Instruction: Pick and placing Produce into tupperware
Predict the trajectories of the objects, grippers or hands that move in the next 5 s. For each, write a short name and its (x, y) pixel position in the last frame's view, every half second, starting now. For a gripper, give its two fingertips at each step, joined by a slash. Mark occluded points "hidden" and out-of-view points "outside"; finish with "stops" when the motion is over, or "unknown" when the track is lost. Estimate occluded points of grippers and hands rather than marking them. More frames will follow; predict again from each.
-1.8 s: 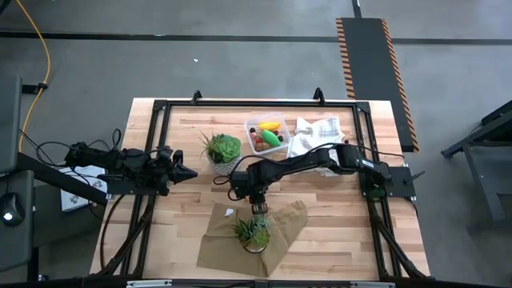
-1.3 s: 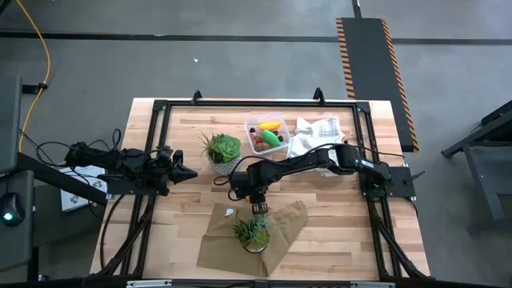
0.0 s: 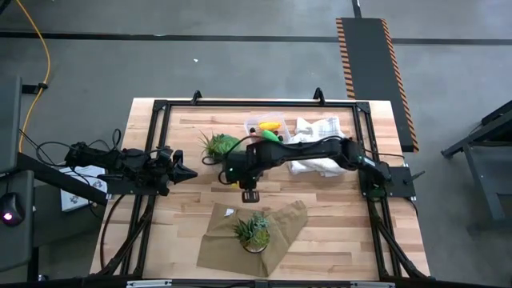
small yellow toy produce: (239, 183) (242, 174) (265, 170) (287, 165) (287, 155) (281, 144) (276, 133) stops
robot's right gripper: (243, 186)/(243, 185) (249, 178)/(249, 177) (264, 175)/(264, 174) (289, 169)/(290, 168) (295, 160)/(295, 158) (289, 146)/(290, 144) (277, 135)/(277, 134) stops

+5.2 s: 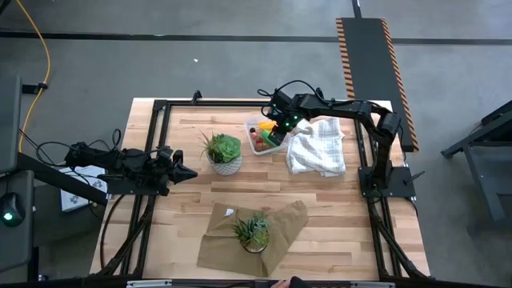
robot's right gripper: (274, 135)/(276, 133) (271, 128)/(273, 125) (285, 140)/(285, 139) (298, 162)/(298, 162) (312, 163)/(312, 163) (316, 166)/(316, 166) (317, 168)/(317, 168) (318, 166)/(318, 166) stops

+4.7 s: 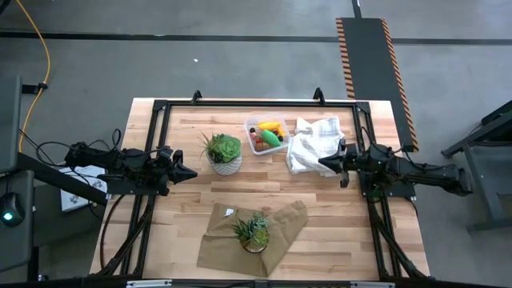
robot's left gripper: (197, 175)/(197, 175) (197, 175)/(197, 175) (197, 175)/(197, 175) (195, 184)/(195, 184) (197, 162)/(197, 162) (200, 151)/(200, 151) (202, 163)/(202, 163) stops

